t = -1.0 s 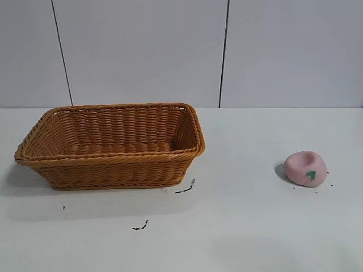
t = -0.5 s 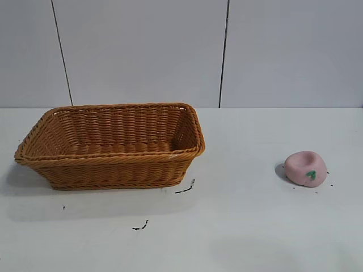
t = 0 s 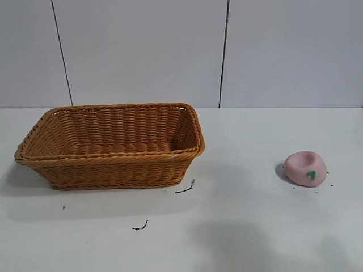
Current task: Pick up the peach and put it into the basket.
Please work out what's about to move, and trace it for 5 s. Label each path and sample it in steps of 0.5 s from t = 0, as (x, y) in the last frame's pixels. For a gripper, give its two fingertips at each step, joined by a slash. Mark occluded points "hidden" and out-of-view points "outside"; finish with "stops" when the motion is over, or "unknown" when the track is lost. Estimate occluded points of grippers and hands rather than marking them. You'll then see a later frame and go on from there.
pink peach with green leaf: (306, 168) (306, 168) (306, 168) (306, 168) (306, 167) (311, 138) (295, 44) (203, 26) (112, 104) (120, 148) (121, 151)
black robot gripper: outside outside (292, 120)/(341, 116) (284, 164)/(332, 159) (285, 177)/(329, 172) (310, 146)/(318, 139) (292, 51)/(303, 43) (199, 32)/(209, 24) (110, 112)/(117, 106) (109, 148)/(124, 142) (85, 93)/(138, 84)

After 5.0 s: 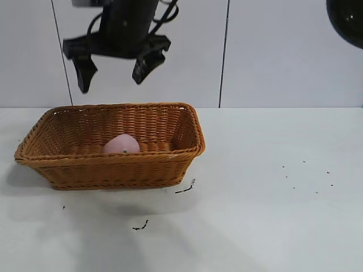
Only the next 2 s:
black robot gripper: (85, 93)/(138, 84) (170, 47)/(219, 45) (265, 40)/(312, 41) (294, 25)/(351, 28) outside

